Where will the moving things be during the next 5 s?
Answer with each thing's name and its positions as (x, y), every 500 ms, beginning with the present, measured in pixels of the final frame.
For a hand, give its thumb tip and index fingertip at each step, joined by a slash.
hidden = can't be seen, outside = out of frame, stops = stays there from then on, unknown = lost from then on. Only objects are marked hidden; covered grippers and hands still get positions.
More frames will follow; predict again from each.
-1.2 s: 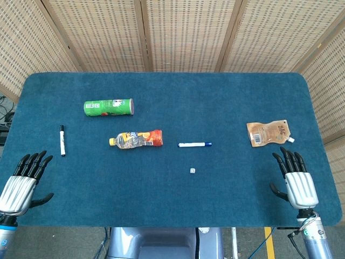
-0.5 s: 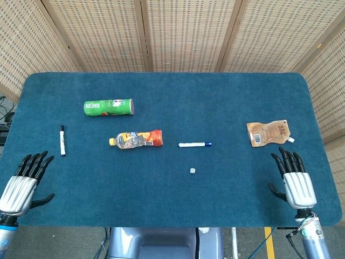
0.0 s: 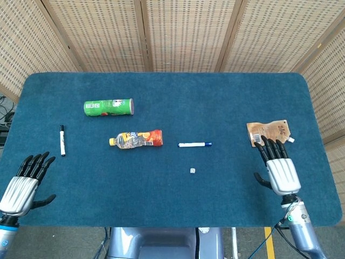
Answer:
right robot hand: (255, 173)/(255, 142) (224, 172)/(220, 149) (201, 177)/(196, 158) (197, 179)/(192, 162) (194, 179)/(190, 164) (192, 177)/(188, 164) (191, 176)/(187, 164) (191, 175)/(189, 164) (191, 174)/(190, 166) (192, 174)/(191, 167) (195, 169)/(194, 162)

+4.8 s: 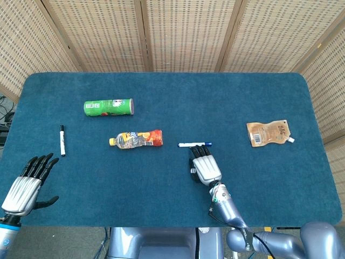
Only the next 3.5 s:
small white die: (193, 170) (199, 158) (206, 141) (205, 149) (200, 162) stops
right robot hand: (192, 174)/(191, 167) (198, 161)/(197, 154) (205, 145)/(204, 137) (209, 145)/(207, 132) (218, 149)/(213, 130) (235, 162)/(232, 141) (258, 178)/(256, 155) (271, 186)/(270, 162)

